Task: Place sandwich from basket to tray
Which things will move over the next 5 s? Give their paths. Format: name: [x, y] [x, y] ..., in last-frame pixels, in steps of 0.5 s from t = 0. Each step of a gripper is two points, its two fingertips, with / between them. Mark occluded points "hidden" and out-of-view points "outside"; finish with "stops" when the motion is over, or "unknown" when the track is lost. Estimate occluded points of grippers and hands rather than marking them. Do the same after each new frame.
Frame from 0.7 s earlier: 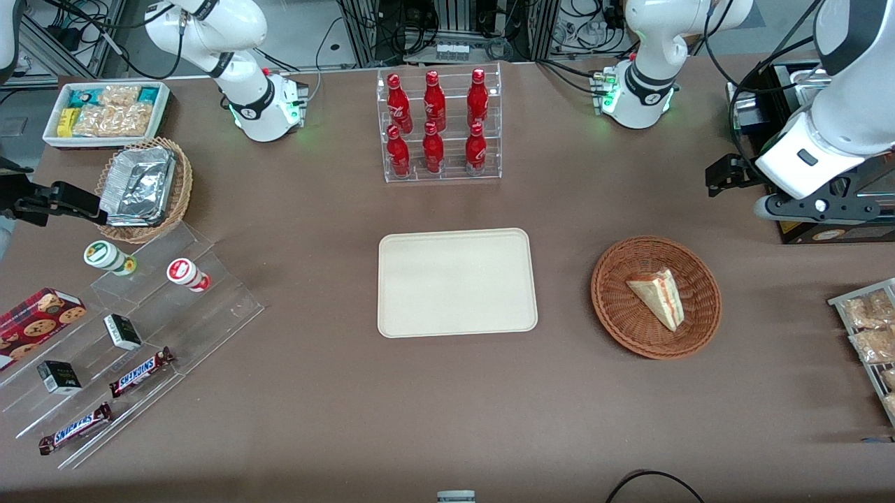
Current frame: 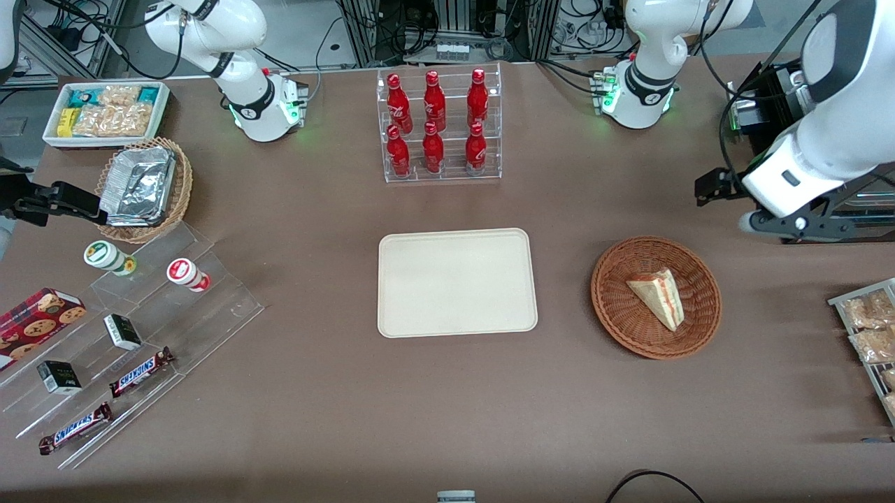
triangular sandwich: [659, 296] [659, 296] [659, 296] [659, 296] [659, 296] [659, 296] [659, 296] [644, 292] [625, 286] [570, 289] [506, 289]
gripper: [701, 201]/[756, 206] [677, 236]/[725, 241] [667, 256]/[710, 258] [666, 280]/[700, 265] [658, 294]/[680, 267] [651, 295]/[672, 268] [648, 296]/[666, 273] [656, 290]/[663, 281] [644, 277]/[650, 273] [566, 272]/[573, 269] [500, 273]/[506, 271]

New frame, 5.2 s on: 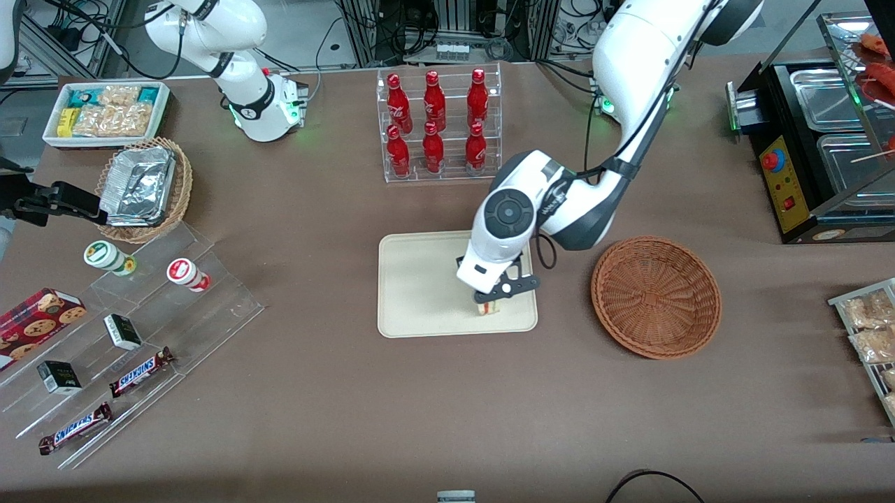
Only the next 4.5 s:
triangular sandwich: [487, 286] [461, 286] stops
gripper: [483, 268]/[490, 266] [451, 270]/[457, 268] [449, 270]/[455, 268] [448, 269]/[455, 267] [439, 275]/[471, 265] [445, 264]/[485, 251] [516, 266]/[560, 251] [603, 265]/[653, 258] [669, 229]/[721, 236] [701, 188]/[757, 200]

